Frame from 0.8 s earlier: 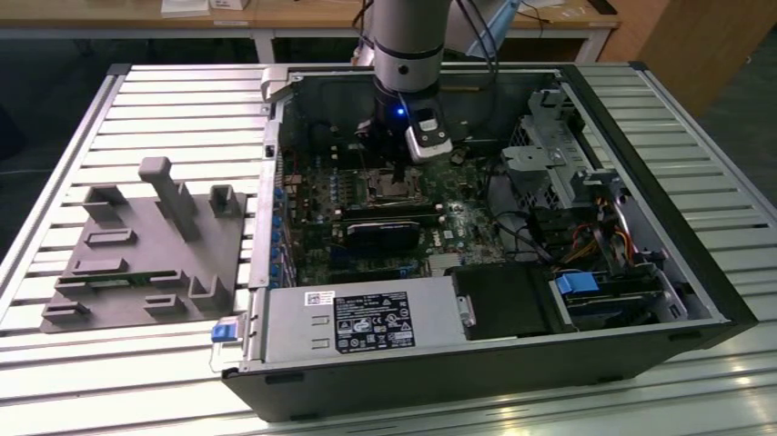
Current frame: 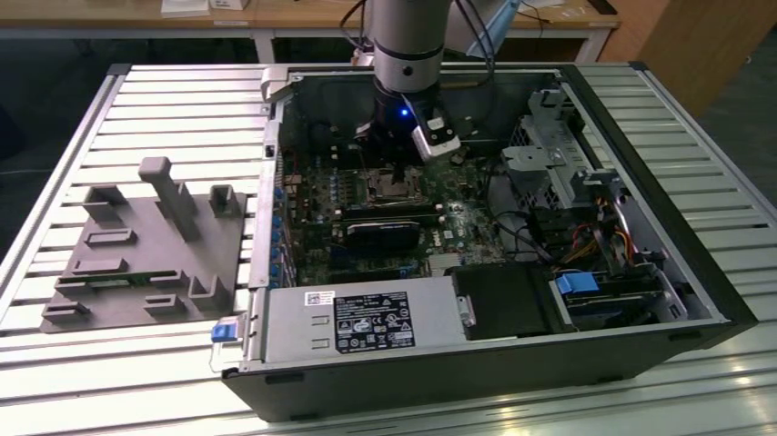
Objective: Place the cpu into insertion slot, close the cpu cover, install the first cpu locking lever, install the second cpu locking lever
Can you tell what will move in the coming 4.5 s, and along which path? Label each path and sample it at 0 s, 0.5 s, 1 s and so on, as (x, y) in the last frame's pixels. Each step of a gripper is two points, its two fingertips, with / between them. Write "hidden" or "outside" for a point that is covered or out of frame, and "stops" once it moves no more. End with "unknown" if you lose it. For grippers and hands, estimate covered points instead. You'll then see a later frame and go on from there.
gripper: (400, 178)/(400, 178) (399, 178)/(399, 178) (395, 179)/(394, 179) (390, 179)/(389, 179) (385, 180)/(385, 180) (384, 180)/(384, 180) (383, 180)/(383, 180) (381, 180)/(380, 180) stops

